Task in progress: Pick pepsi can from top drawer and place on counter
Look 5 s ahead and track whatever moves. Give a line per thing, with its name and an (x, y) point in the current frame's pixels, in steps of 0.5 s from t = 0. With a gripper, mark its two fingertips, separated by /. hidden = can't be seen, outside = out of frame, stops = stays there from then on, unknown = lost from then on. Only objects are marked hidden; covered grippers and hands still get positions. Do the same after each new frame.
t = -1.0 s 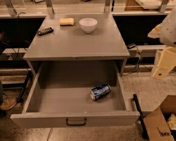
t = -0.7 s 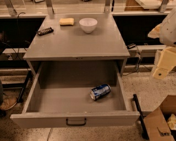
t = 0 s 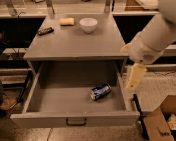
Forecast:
blue Pepsi can: (101, 92) (101, 92) (101, 92) (101, 92) (101, 92) (101, 92) (101, 92) (101, 92) (100, 92) (100, 93) (104, 88)
robot gripper with yellow fingers: (128, 90)/(121, 51) (118, 95)/(110, 58) (117, 96)/(109, 58) (105, 102)/(98, 68) (100, 103)/(95, 73) (98, 102)/(95, 75) (100, 103)/(98, 77) (102, 103)/(100, 79) (102, 102)/(101, 83) (103, 99)/(103, 88) (108, 94)/(107, 83)

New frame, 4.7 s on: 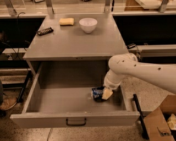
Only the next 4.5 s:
blue Pepsi can: (101, 93) (106, 85) (108, 79) (110, 73) (109, 63) (105, 52) (100, 44) (97, 43) (95, 42) (94, 41)
robot gripper with yellow fingers: (104, 99)/(104, 88) (109, 92)/(109, 80) (112, 86)/(112, 73) (114, 81)/(113, 67) (112, 70)/(113, 57) (108, 59)/(109, 47) (102, 51)/(103, 40) (98, 50)/(100, 39) (96, 48)/(98, 38) (95, 48)/(97, 37)

